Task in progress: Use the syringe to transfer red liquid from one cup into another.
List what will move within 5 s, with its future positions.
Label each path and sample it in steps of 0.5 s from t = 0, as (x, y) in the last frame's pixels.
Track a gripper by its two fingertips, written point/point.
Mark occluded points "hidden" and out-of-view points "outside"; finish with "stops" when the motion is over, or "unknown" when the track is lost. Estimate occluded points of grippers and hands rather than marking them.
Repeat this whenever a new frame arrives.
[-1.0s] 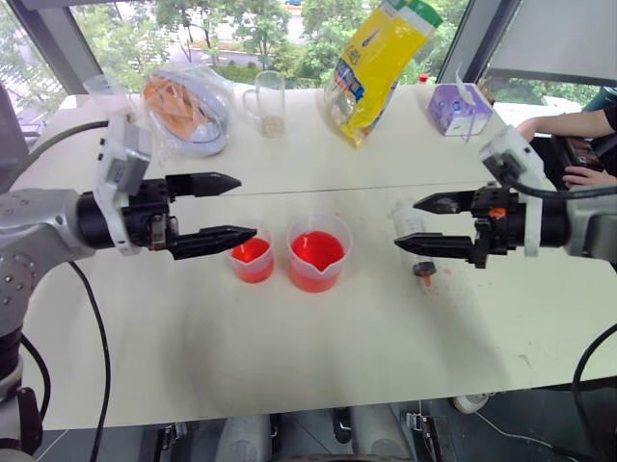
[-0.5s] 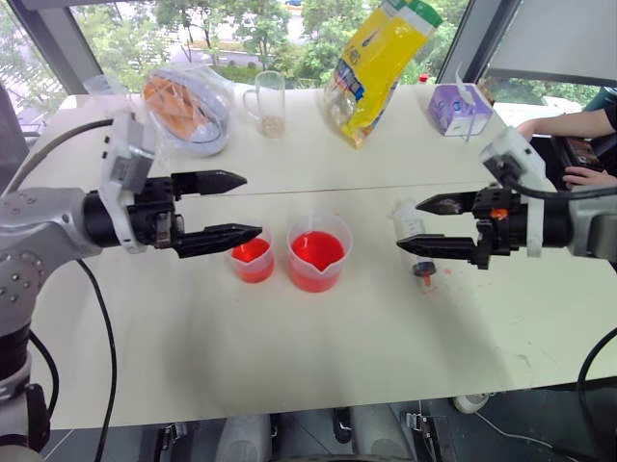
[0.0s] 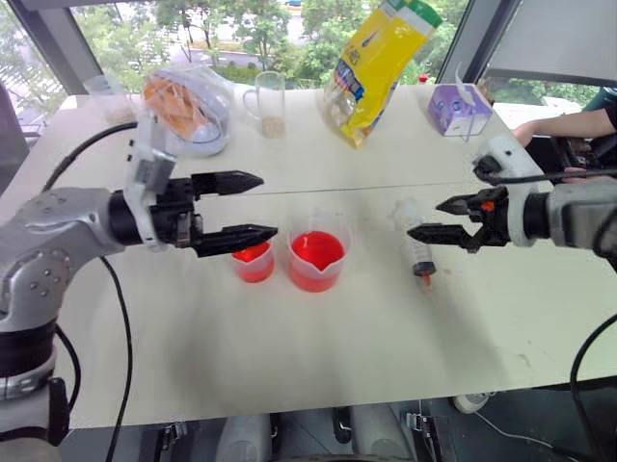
clear plastic syringe: (414, 240) (413, 240) (416, 236) (402, 227) (353, 218) (313, 212) (311, 218) (312, 217) (314, 209) stops
left gripper: (264, 181)/(279, 230) (281, 187)/(293, 237) (282, 189)/(295, 239) (278, 178)/(292, 227) (277, 159)/(290, 209) (281, 141)/(293, 191) (303, 151)/(314, 191) (309, 176)/(312, 186) (312, 167)/(315, 175) (311, 163)/(314, 171) (309, 159)/(312, 167)
right gripper: (435, 207)/(406, 233) (422, 224)/(400, 230) (413, 222)/(391, 229) (397, 209)/(374, 219) (354, 199)/(329, 212) (320, 191)/(292, 207) (316, 195)/(289, 215) stops

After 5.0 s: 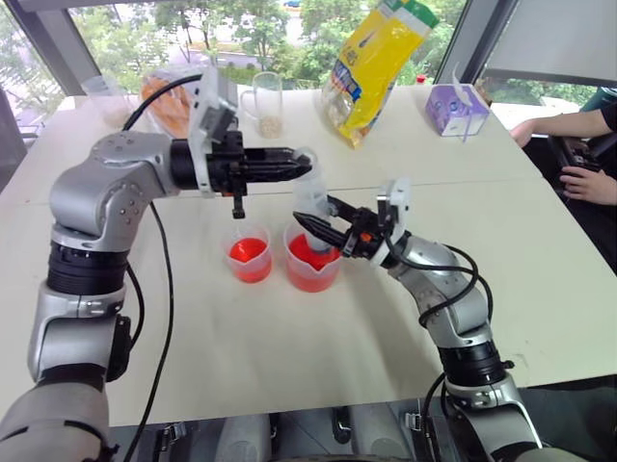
clear plastic syringe: (312, 205) (279, 168) (241, 123) (226, 175) (228, 181) (228, 187) (227, 185) (237, 178) (237, 157) (400, 130) (423, 236)
left gripper: (309, 159)/(312, 167) (247, 101)/(261, 132) (178, 48)/(202, 92) (202, 85)/(225, 129) (220, 112)/(224, 120) (224, 124)/(228, 133) (224, 129)/(228, 138) (225, 124)/(242, 157) (206, 133)/(231, 178) (244, 157)/(263, 202) (260, 165)/(278, 211)
right gripper: (320, 193)/(292, 213) (288, 153)/(255, 172) (253, 103)/(212, 119) (231, 163)/(201, 187) (233, 167)/(203, 193) (234, 170)/(204, 195) (231, 165)/(201, 190) (241, 152)/(210, 175) (246, 126)/(209, 146) (407, 99)/(378, 107) (420, 212)/(401, 221)

